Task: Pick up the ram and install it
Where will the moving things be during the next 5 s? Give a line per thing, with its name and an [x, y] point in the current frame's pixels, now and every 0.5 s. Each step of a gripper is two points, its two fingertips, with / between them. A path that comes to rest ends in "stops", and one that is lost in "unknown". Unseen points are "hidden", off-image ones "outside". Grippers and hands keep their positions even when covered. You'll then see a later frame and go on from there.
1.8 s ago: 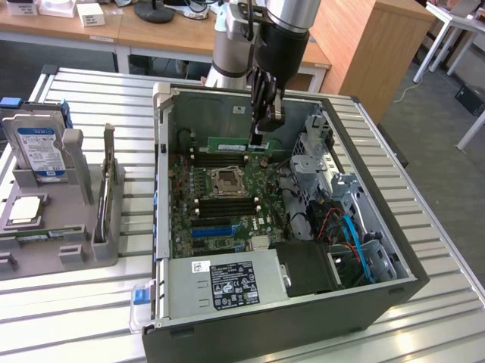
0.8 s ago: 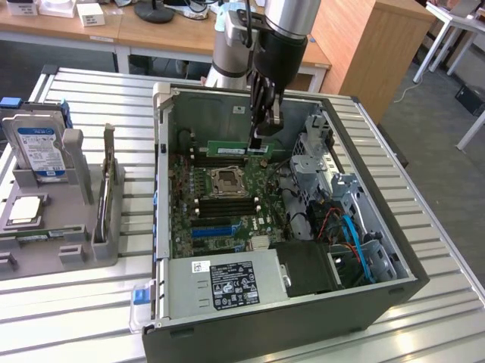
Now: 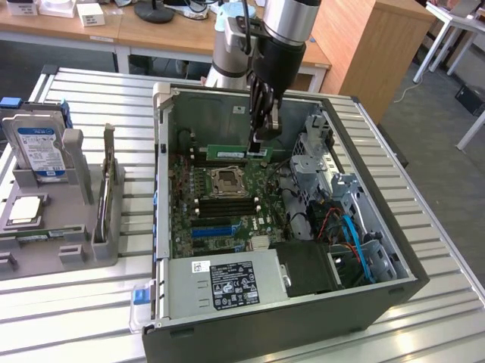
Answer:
green RAM stick: [239, 154] [238, 156] [238, 158] [238, 160] [237, 163] [237, 165] [237, 167] [236, 170] [235, 172] [234, 174] [234, 176]
black robot gripper: [254, 153]/[255, 149] [253, 155]/[254, 151] [253, 158]/[254, 154] [252, 160]/[253, 156] [252, 163]/[252, 159] [251, 165]/[252, 161] [250, 167]/[251, 164] [250, 170]/[250, 166] [249, 172]/[250, 168] [249, 174]/[250, 170] [248, 176]/[249, 172]

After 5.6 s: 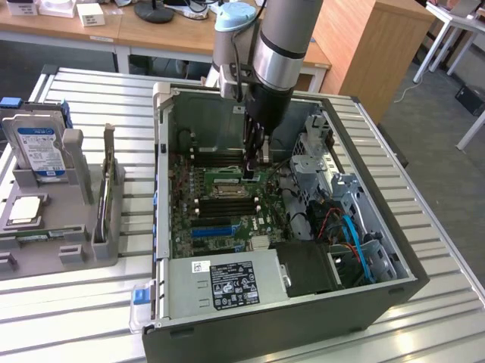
green RAM stick: [233, 179] [233, 181] [233, 184] [233, 185] [232, 187] stops
black robot gripper: [248, 179]/[249, 175] [247, 181]/[248, 178] [247, 184]/[247, 180] [246, 185]/[247, 182] [246, 187]/[247, 183] stops

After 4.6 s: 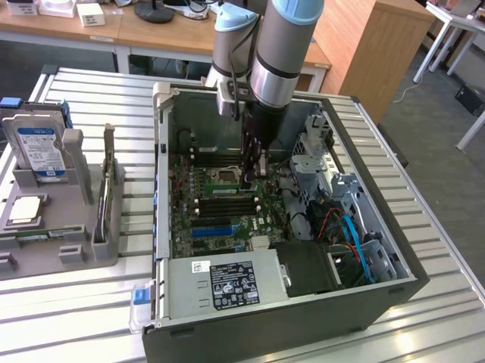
green RAM stick: [232, 190] [231, 190] [231, 191] [230, 192] [229, 193] [229, 194] [229, 194] [228, 196] stops

